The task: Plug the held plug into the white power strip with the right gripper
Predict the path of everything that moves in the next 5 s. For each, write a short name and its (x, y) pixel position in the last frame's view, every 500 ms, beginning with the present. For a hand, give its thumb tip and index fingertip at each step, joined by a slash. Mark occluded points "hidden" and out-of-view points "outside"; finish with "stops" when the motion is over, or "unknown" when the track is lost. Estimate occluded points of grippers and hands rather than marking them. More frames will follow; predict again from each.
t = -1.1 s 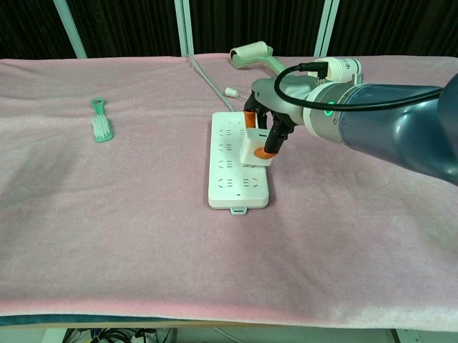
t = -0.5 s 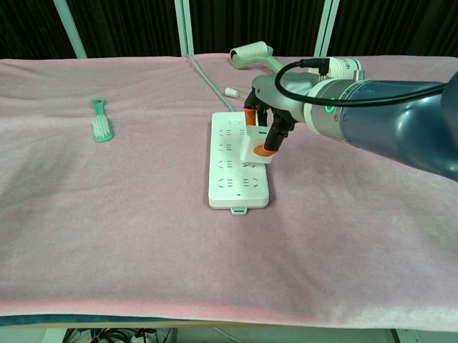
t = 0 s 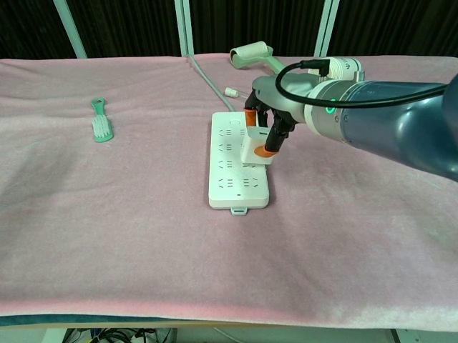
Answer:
white charger plug: (259, 146) (258, 147) (255, 149) (253, 150) (253, 151) (254, 153) (251, 155) (249, 156) stops
right robot hand: (255, 151)/(253, 132) (254, 152)/(251, 133) (251, 154)/(246, 136) (248, 156)/(243, 138) (248, 159)/(243, 140) (249, 163)/(243, 142) (245, 167)/(239, 146) (242, 170)/(235, 149) (242, 171)/(235, 149) (240, 173)/(235, 152) (240, 174)/(234, 153)

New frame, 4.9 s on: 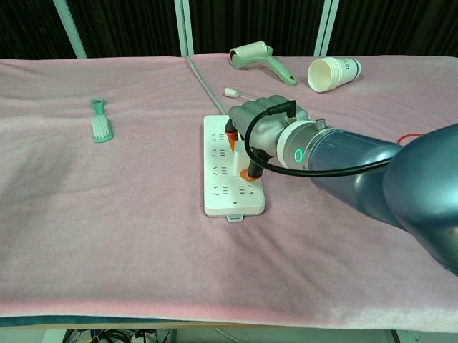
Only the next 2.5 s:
white charger plug: (248, 158) (242, 161) (242, 161) stops
white power strip: (233, 167) (226, 170) (225, 170) stops
right robot hand: (241, 174)/(235, 152) (235, 175)/(229, 155) (245, 168)/(232, 142) (263, 148)/(246, 117) (324, 116)/(303, 77) outside

